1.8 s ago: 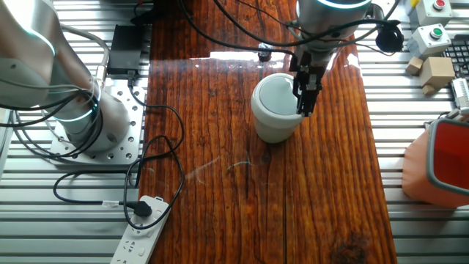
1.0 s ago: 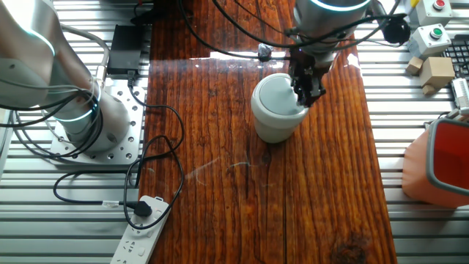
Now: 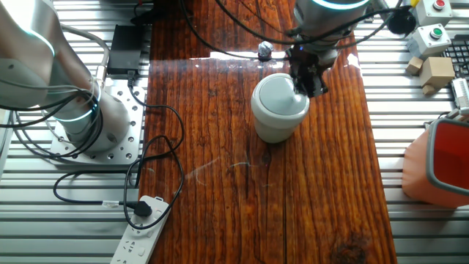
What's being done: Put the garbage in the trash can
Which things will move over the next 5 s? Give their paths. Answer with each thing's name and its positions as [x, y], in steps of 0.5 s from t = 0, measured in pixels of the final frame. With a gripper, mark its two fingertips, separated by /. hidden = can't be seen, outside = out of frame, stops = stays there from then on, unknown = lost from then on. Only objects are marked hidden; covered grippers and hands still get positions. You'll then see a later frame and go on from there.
gripper: [298, 90]/[298, 90] [312, 73]/[312, 73] [315, 70]/[315, 70] [315, 70]/[315, 70] [315, 70]/[315, 70] [313, 70]/[313, 70] [298, 52]/[299, 53] [284, 32]/[291, 42] [277, 39]/[284, 49] [271, 43]/[278, 55] [270, 41]/[280, 57]

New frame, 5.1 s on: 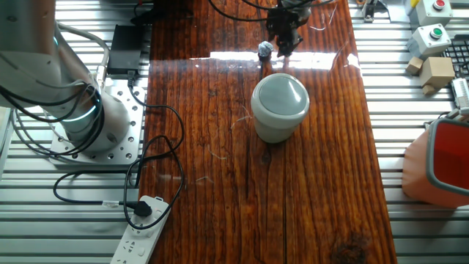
crumpled paper ball: [265, 49] [265, 49] [265, 49] [266, 50] [267, 52] [268, 53] [275, 54] [284, 53] stops
gripper: [270, 41]/[279, 57] [270, 45]/[278, 55] [268, 41]/[281, 57] [263, 40]/[274, 56] [261, 42]/[272, 58] [264, 50]/[271, 59] [275, 49]/[279, 55] [285, 50]/[290, 55] stops

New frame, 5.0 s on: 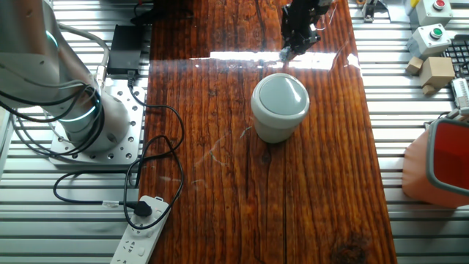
crumpled paper ball: [285, 54] [288, 57] [286, 62] [285, 68] [284, 72] [284, 72] [284, 72] [285, 73] [291, 80] [297, 87] [301, 94]
gripper: [286, 52]/[289, 58] [286, 57]/[291, 63] [284, 66]/[290, 72] [283, 70]/[289, 76] [282, 69]/[289, 75] [283, 68]/[289, 74] [282, 68]/[288, 75] [283, 68]/[289, 75] [291, 77]/[297, 84] [294, 83]/[301, 89] [299, 90]/[306, 96]

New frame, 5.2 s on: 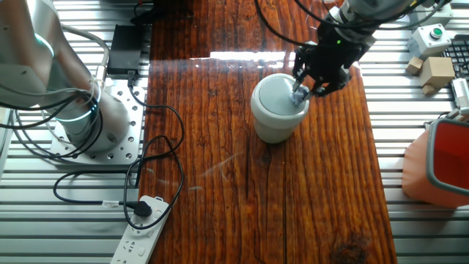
gripper: [297, 93]/[303, 99] [295, 94]/[301, 100] [296, 97]/[303, 103] [298, 98]/[304, 104] [296, 97]/[302, 104] [295, 97]/[301, 103] [295, 95]/[301, 102] [291, 92]/[302, 104] [291, 92]/[301, 104] [291, 93]/[297, 101] [288, 96]/[294, 104]

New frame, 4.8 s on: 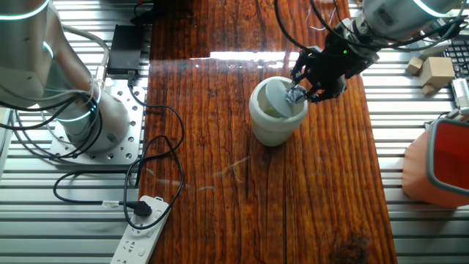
gripper: [290, 93]/[297, 101] [287, 97]/[293, 105] [289, 97]/[295, 105] [289, 96]/[294, 104] [288, 96]/[292, 104] [287, 95]/[292, 104] [284, 98]/[289, 106] [284, 98]/[289, 106] [283, 96]/[290, 108] [280, 92]/[293, 112] [279, 92]/[292, 113]

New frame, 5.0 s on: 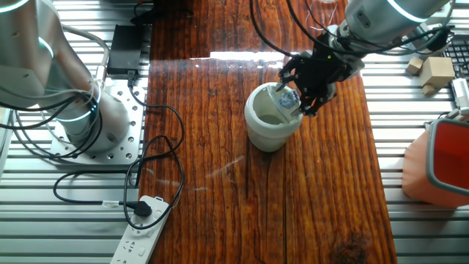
crumpled paper ball: [289, 99] [289, 99] [290, 101] [290, 102] [290, 105] [291, 107] stops
gripper: [279, 92]/[292, 113] [284, 85]/[297, 107] [287, 92]/[293, 101] [292, 98]/[292, 98] [290, 100]/[290, 100] [290, 103]/[290, 103] [289, 101]/[289, 101] [291, 105]/[291, 105] [290, 104]/[290, 104] [286, 97]/[286, 97] [279, 94]/[279, 94]

